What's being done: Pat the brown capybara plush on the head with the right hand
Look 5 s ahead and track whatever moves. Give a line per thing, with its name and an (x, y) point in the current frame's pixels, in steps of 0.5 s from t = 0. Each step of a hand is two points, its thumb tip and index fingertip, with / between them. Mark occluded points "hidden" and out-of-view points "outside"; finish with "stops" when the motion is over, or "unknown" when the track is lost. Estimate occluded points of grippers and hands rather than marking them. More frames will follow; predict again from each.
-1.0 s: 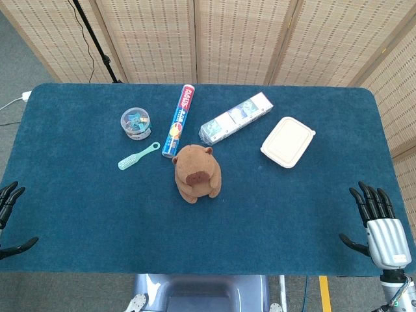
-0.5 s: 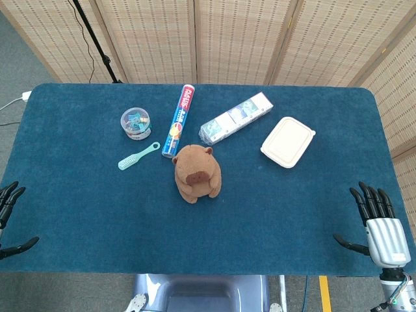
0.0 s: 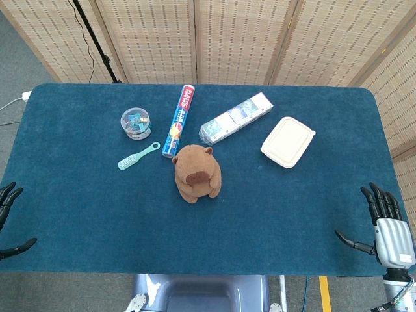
left robot hand: (36, 239)/(22, 189) (34, 236)/(17, 185) (34, 232)/(17, 181) (35, 229)/(19, 179) (32, 229)/(15, 178) (32, 227)/(14, 176) (31, 226)/(13, 175) (31, 226)/(13, 175) (32, 226)/(14, 175) (33, 228)/(16, 176) (38, 231)/(24, 180)
right robot hand: (335, 230)/(361, 187) (303, 212)/(323, 166) (242, 192)/(253, 145) (183, 189)/(192, 144) (166, 178)/(176, 135) (158, 169)/(172, 129) (155, 168)/(170, 130) (166, 168)/(180, 131) (163, 169)/(176, 130) (181, 159)/(194, 113) (234, 167)/(250, 118)

